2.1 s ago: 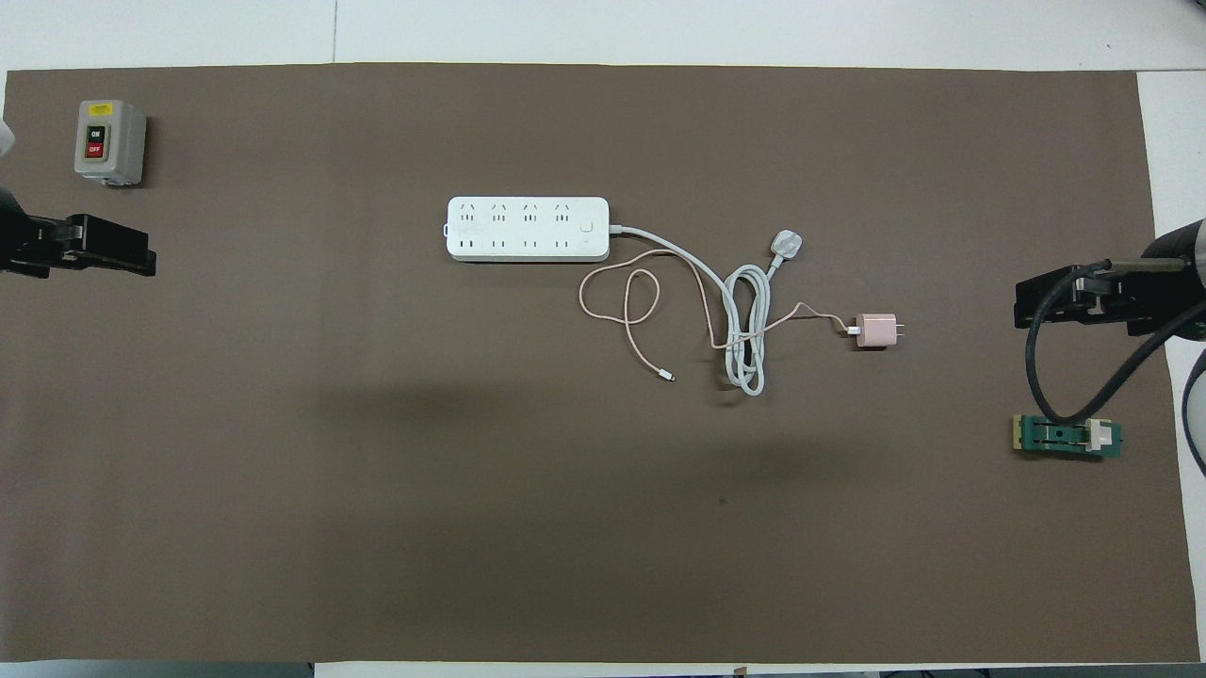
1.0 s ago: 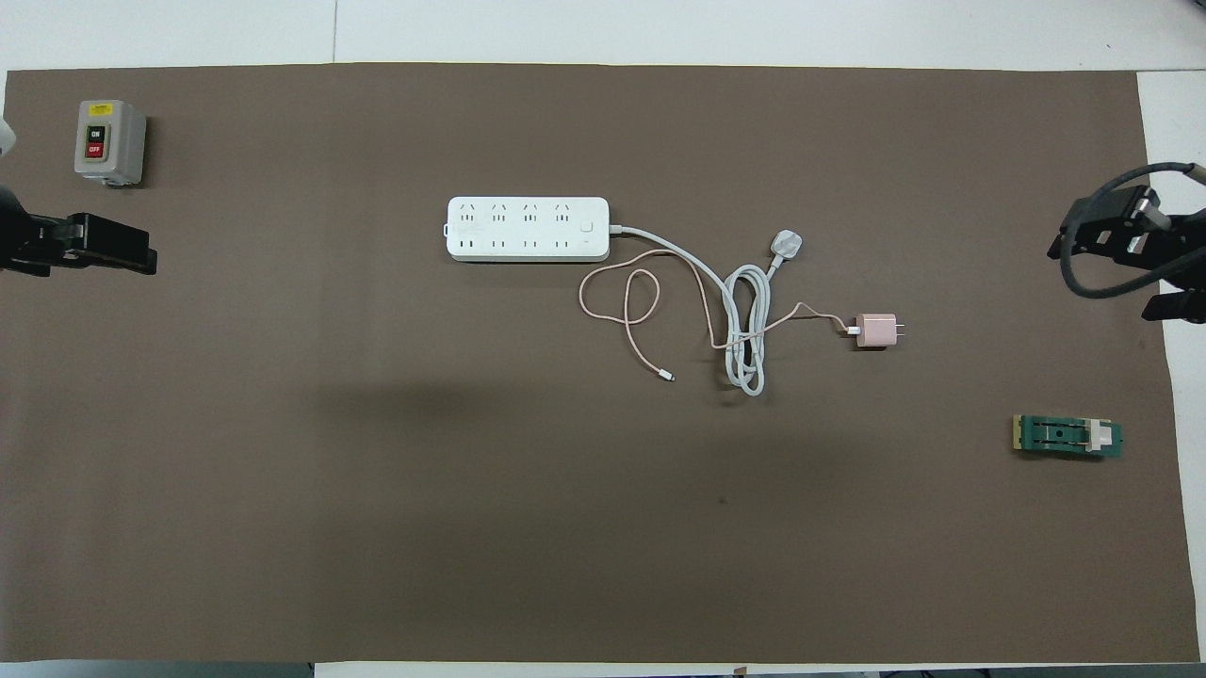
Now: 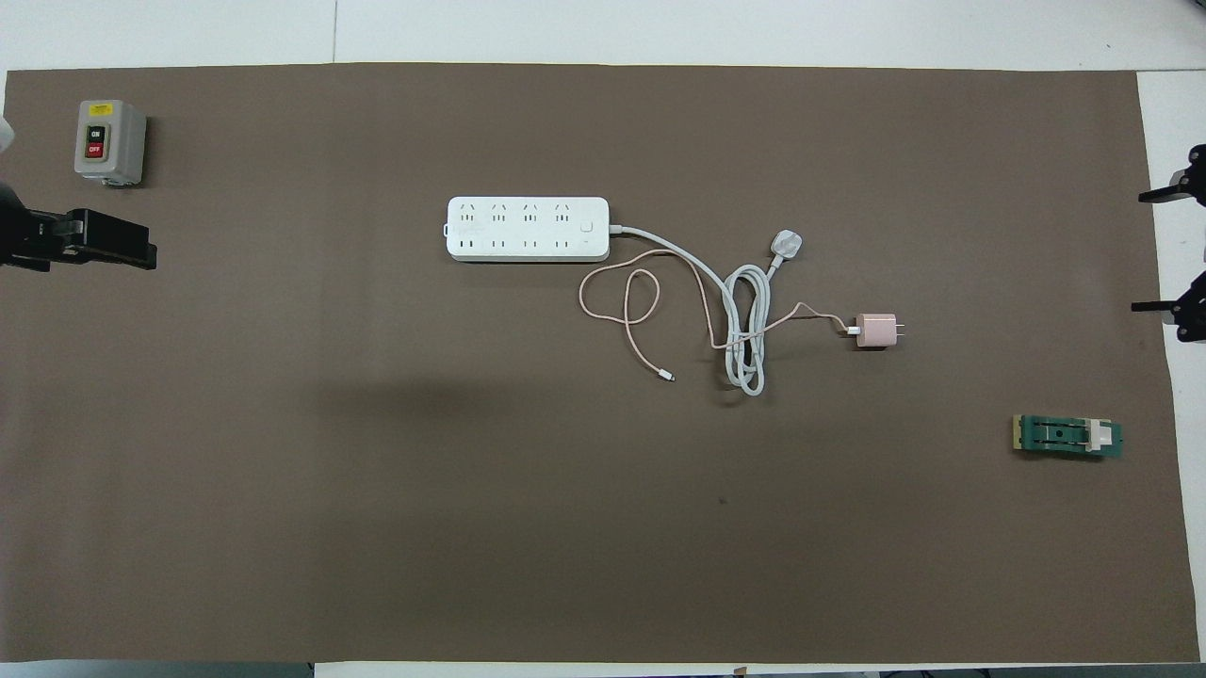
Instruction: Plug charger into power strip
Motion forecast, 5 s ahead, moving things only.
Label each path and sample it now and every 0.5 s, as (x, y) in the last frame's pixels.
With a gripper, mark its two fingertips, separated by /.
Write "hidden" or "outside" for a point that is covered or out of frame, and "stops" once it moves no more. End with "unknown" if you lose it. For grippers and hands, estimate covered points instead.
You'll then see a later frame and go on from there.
robot's right gripper: (1143, 301)/(1149, 201) (1053, 291)/(1057, 208) (992, 273)/(999, 196) (933, 251)/(951, 182) (910, 253)/(911, 180) (912, 263)/(901, 190) (916, 270)/(902, 198) (923, 277)/(907, 205) (924, 290)/(908, 219) (912, 303)/(904, 234) (902, 332)/(895, 265)

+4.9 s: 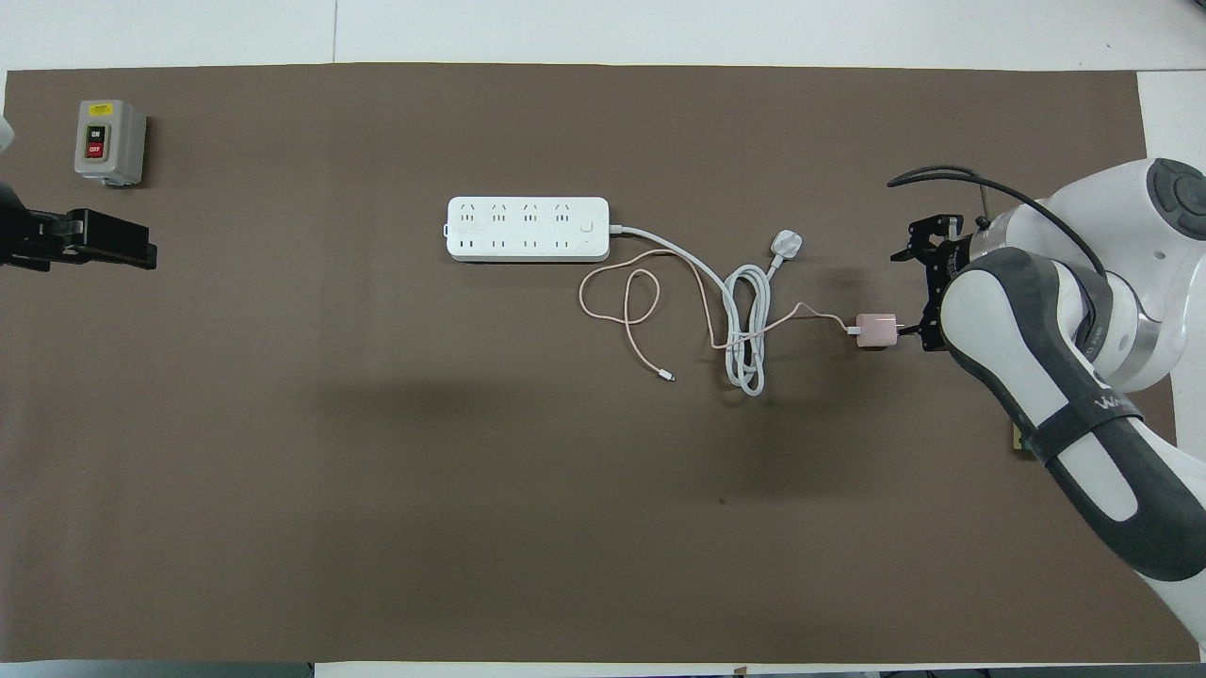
pink charger: (876, 330) (876, 330) (876, 330) (876, 330) (876, 330) (876, 330) (876, 330) (876, 330) (876, 330) (875, 324) (878, 297)
robot's right gripper: (904, 329)/(896, 262) (886, 346)/(879, 279) (892, 351)/(885, 284) (897, 360)/(889, 293) (889, 365)/(881, 300) (887, 361)/(879, 297) (886, 353)/(877, 290) (881, 353)/(872, 295) (877, 348)/(870, 301) (872, 340)/(868, 309) (874, 318)/(871, 285)

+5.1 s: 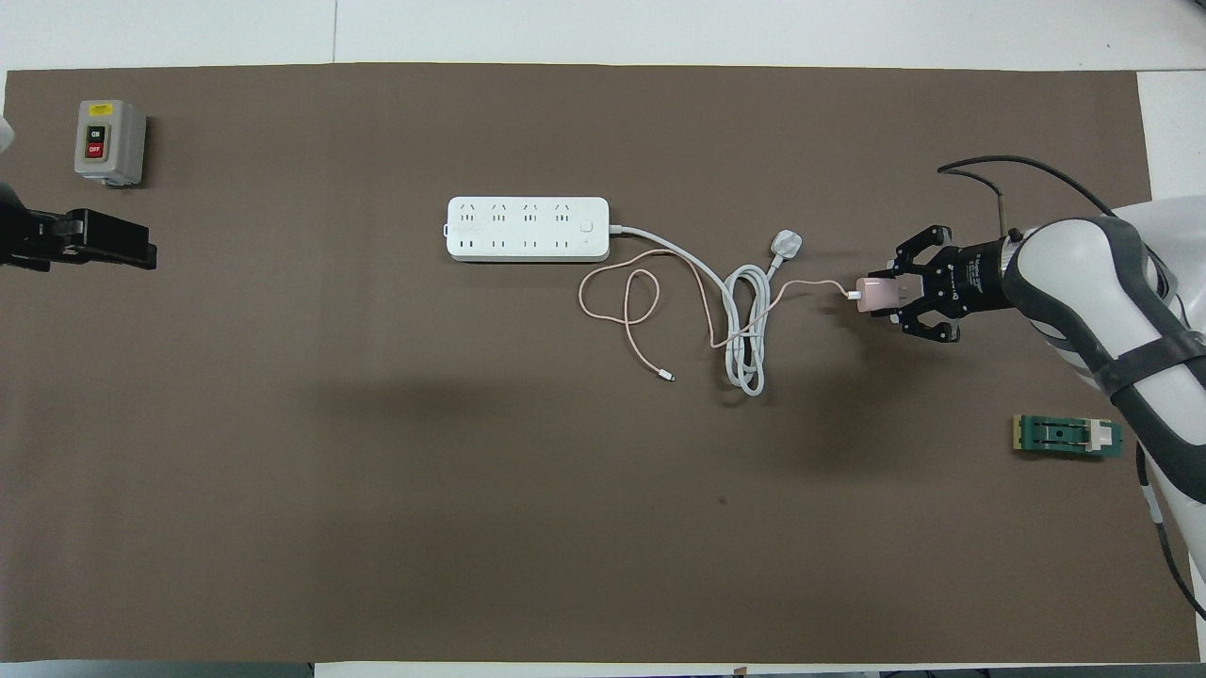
pink charger: (878, 294) (889, 253) (887, 216) (862, 196) (781, 190) (686, 194) (626, 200) (587, 229) (538, 262) (520, 269) (519, 265)
robot's left gripper: (144, 257)/(43, 260) (144, 257)/(43, 260) (144, 257)/(43, 260) (144, 257)/(43, 260) (143, 257)/(43, 260) (144, 258)/(43, 261) (136, 259)/(35, 263) (158, 298)/(60, 301) (217, 266)/(168, 292) (261, 242)/(251, 271) (315, 278)/(330, 314)
robot's right gripper: (873, 311)/(871, 278) (883, 270)/(880, 234) (885, 237)/(881, 196) (856, 219)/(855, 175) (774, 211)/(776, 164) (678, 218)/(681, 170) (623, 223)/(626, 174) (594, 251)/(591, 203) (524, 293)/(521, 249) stops

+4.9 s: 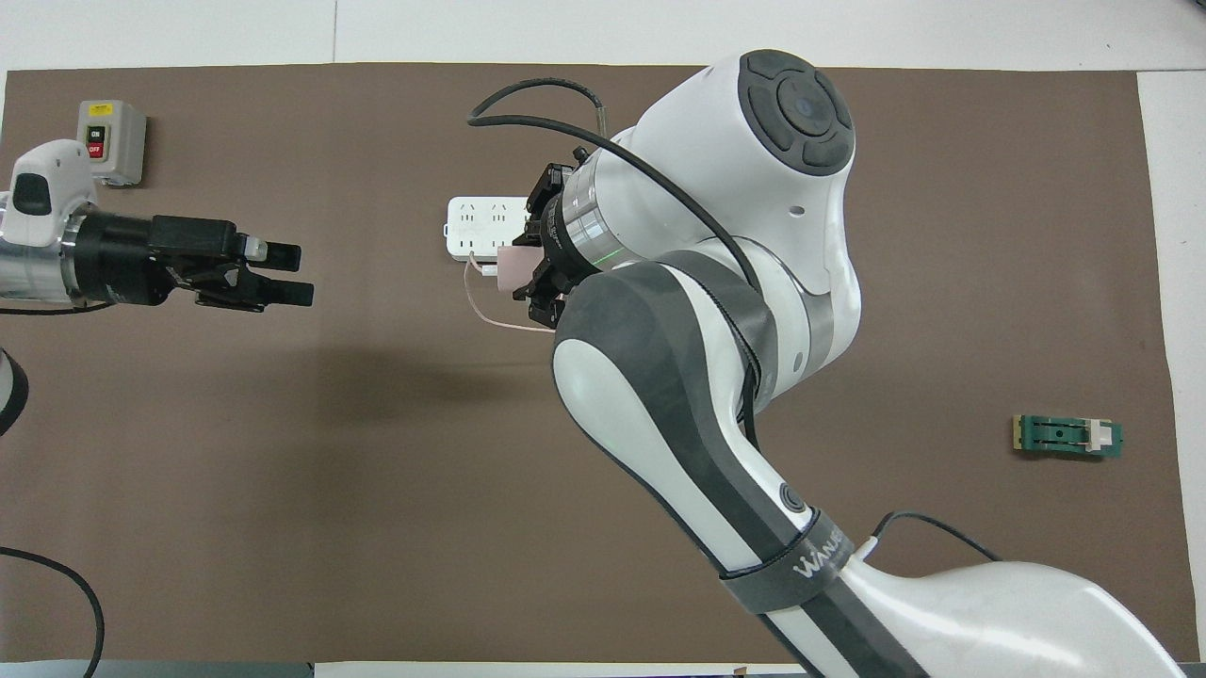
pink charger: (520, 267) (516, 257) (513, 249) (513, 247) (513, 247) (513, 249) (513, 248) (513, 246) stops
robot's left gripper: (297, 259)/(309, 293) (354, 302)/(378, 343) (422, 291)/(443, 330) (444, 251)/(463, 291) (470, 230)/(484, 270) (482, 229)/(495, 270) (490, 227)/(502, 264) (505, 235)/(511, 256) (509, 239)/(512, 253) stops
robot's right gripper: (523, 291)/(522, 247) (517, 281)/(516, 236) (512, 272)/(513, 227) (512, 269)/(513, 225) (512, 273)/(513, 229) (512, 273)/(513, 229) (512, 272)/(513, 228) (511, 268)/(513, 224) stops

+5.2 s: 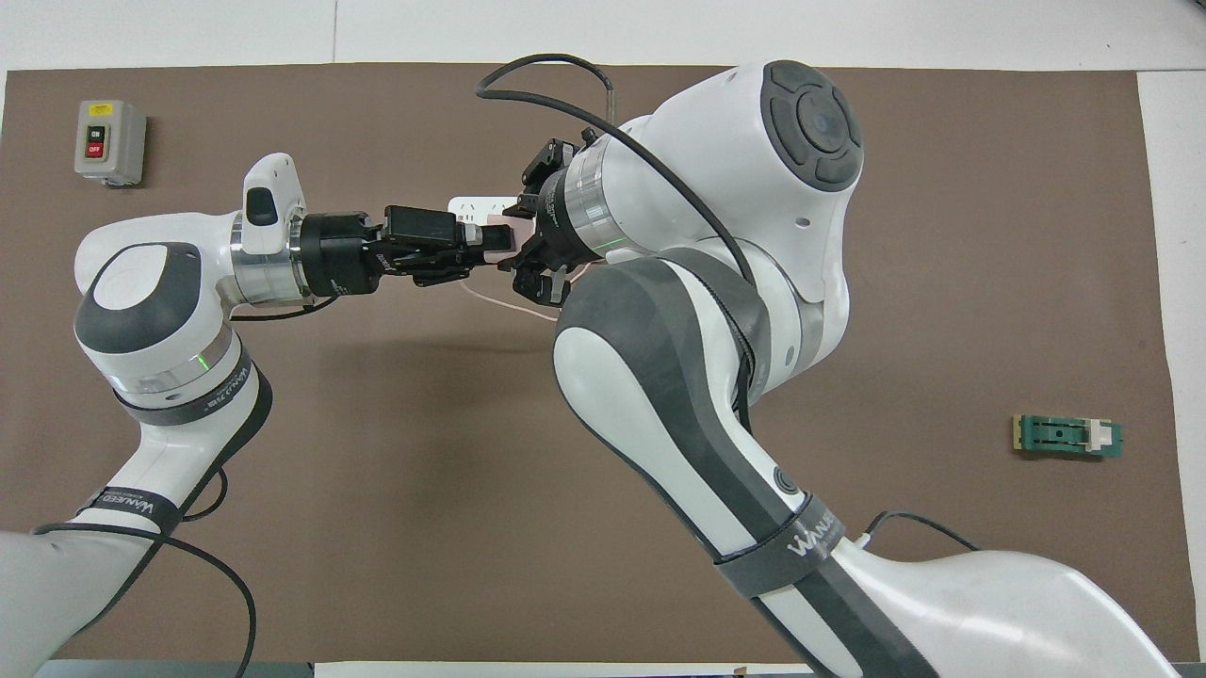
pink charger: (509, 237) (510, 233) (511, 228) (511, 233) (506, 251) (486, 296) (459, 284) (441, 270) (431, 228) (445, 195) (461, 209)
robot's left gripper: (506, 233)/(508, 245) (505, 227)/(507, 239) (508, 223)/(510, 236) (507, 229)/(508, 241) (502, 259)/(497, 267) (490, 304)/(477, 302) (455, 293)/(440, 279) (449, 276)/(439, 254) (415, 220)/(416, 192) (430, 188)/(437, 161) (457, 218)/(459, 192)
robot's right gripper: (507, 261)/(511, 217) (507, 255)/(511, 211) (509, 252)/(513, 207) (525, 256)/(535, 159) (553, 254)/(561, 159) (685, 242)/(674, 144) (890, 259)/(854, 159) (1080, 272)/(1000, 200) (1152, 243)/(1047, 230) (1142, 293)/(1037, 287) (1132, 303)/(1030, 297)

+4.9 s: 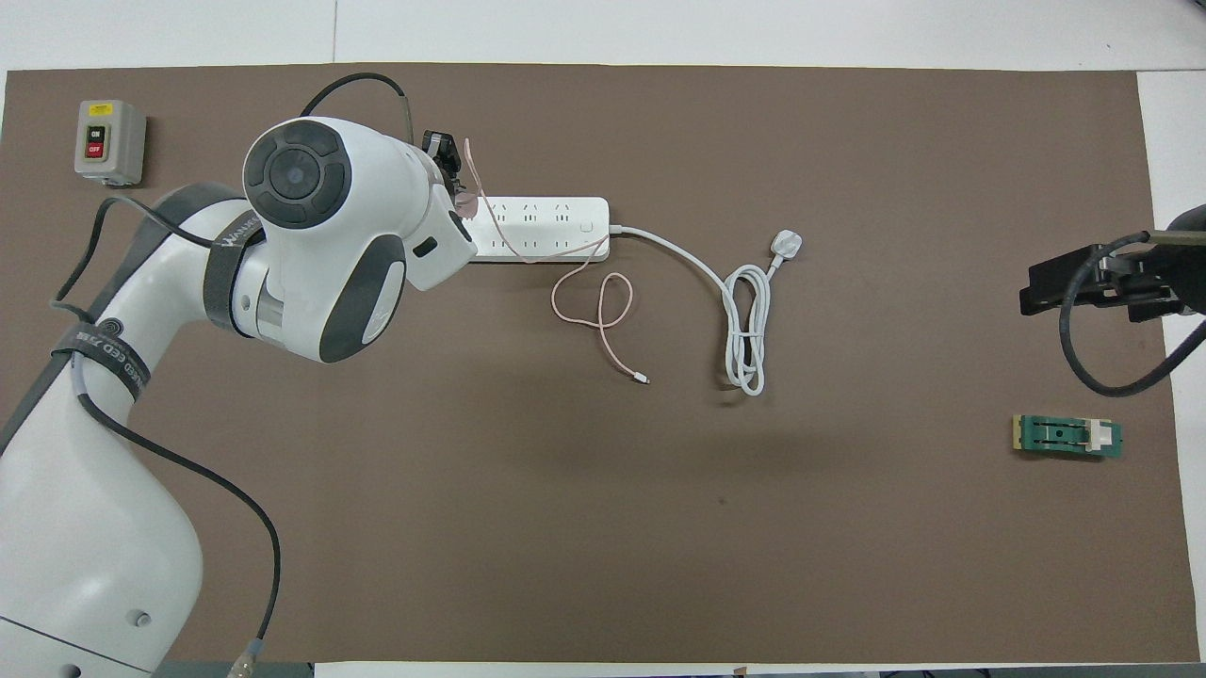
robot's left gripper: (452, 214)/(455, 188) (462, 224)/(463, 199) (445, 221)/(443, 198) (456, 230)/(454, 207) (451, 227)/(449, 204) (450, 231)/(448, 208) stops
robot's right gripper: (1131, 309)/(1028, 302) (1151, 283)/(1046, 276) (1153, 280)/(1047, 276) (1146, 284)/(1041, 287) (1145, 285)/(1040, 290) (1146, 298)/(1042, 304) (1149, 298)/(1045, 305) (1160, 297)/(1057, 307) stops

